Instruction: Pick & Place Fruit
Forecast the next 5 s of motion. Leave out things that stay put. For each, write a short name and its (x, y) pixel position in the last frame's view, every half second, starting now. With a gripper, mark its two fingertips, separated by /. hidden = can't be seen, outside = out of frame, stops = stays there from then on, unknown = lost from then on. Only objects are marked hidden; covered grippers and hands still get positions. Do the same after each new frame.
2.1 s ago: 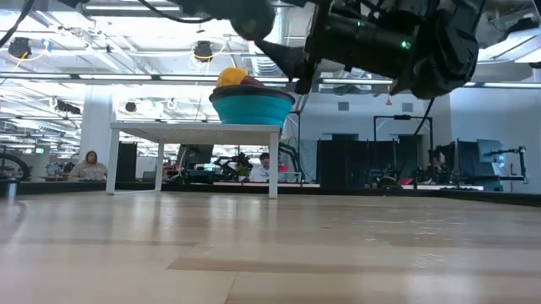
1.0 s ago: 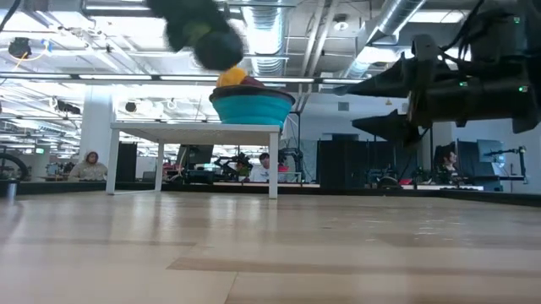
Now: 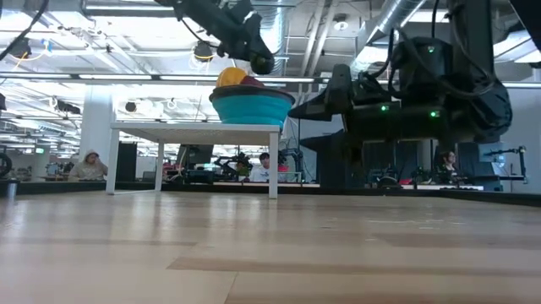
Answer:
dark green avocado: (262, 63) (259, 73) (261, 73) (261, 73) (260, 79) (260, 88) stops
robot's left gripper: (259, 62)/(269, 57) (256, 72)/(267, 68) (258, 73)/(269, 68) (258, 73)/(270, 66) (258, 73)/(270, 66) (257, 62)/(271, 53) outside (229, 30)/(232, 13) (185, 49)/(184, 34) (166, 51)/(163, 38) (166, 57)/(162, 46)
robot's right gripper: (288, 117)/(299, 144) (287, 118)/(297, 146) (287, 117)/(296, 145) (287, 116)/(296, 145) (287, 116)/(296, 145) (288, 117)/(297, 146) (354, 77)/(351, 107) (382, 71)/(380, 74) (417, 57)/(416, 58) (419, 66)/(419, 66) (403, 86)/(403, 86)

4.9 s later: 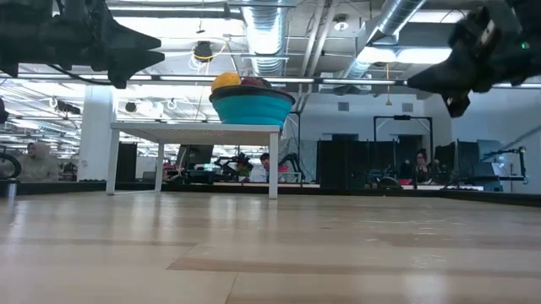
black and silver utensil: hidden hidden hidden hidden (529, 211) (461, 179) (376, 139) (289, 79) (250, 14) stops
robot's left gripper: (166, 57)/(162, 46) (166, 56)/(162, 45) (165, 56)/(162, 45) (165, 55)/(162, 44) (165, 55)/(162, 44) (166, 56)/(162, 45) (170, 61)/(167, 50) (181, 27)/(171, 12) (222, 11)/outside (260, 18)/outside (263, 7)/outside
robot's right gripper: (408, 84)/(408, 84) (465, 134)/(465, 134) outside outside outside (525, 225)/outside (494, 204)/(506, 207) (273, 74)/(278, 80) outside outside outside

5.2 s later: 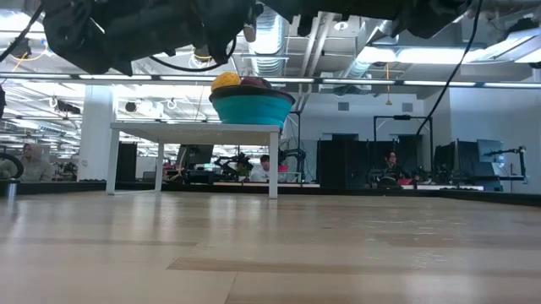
black and silver utensil: (250, 12) (250, 40) (179, 35) (165, 52) (162, 80) (157, 108) (154, 121) stops
robot's left gripper: (262, 6)/outside (262, 56)/(263, 49) (179, 47)/(183, 43) (162, 53)/(169, 50) (154, 107)/(162, 106) (156, 126)/(165, 125) (157, 126)/(170, 125) (155, 96)/(165, 91) (167, 31)/(164, 22) (140, 34)/(140, 34) (137, 46)/(137, 46)
robot's right gripper: outside (308, 23)/(309, 48) (334, 113)/(343, 118) (324, 137)/(335, 139) (325, 135)/(336, 137) (325, 134)/(336, 135) (323, 129)/(333, 132) (345, 126)/(353, 131) (335, 121)/(348, 129) (328, 113)/(341, 126) (323, 105)/(336, 121)

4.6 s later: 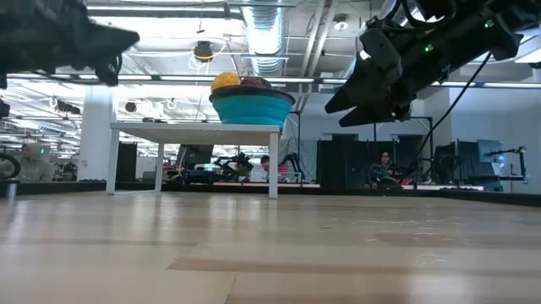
robot's left gripper: (139, 35)/(139, 35) (138, 48)/(138, 48) (138, 48)/(137, 48) (138, 47)/(137, 46) (138, 47)/(137, 46) (138, 47)/(137, 46) (139, 48)/(138, 48) (139, 51)/(139, 51) (140, 52)/(139, 51) (137, 68)/(136, 67) (135, 67)/(134, 66)
robot's right gripper: (327, 111)/(340, 125) (322, 104)/(335, 121) (338, 93)/(337, 107) (374, 9)/(373, 14) (379, 25)/(378, 29) (416, 47)/(414, 51) (434, 70)/(430, 73) (432, 74)/(429, 77) stops

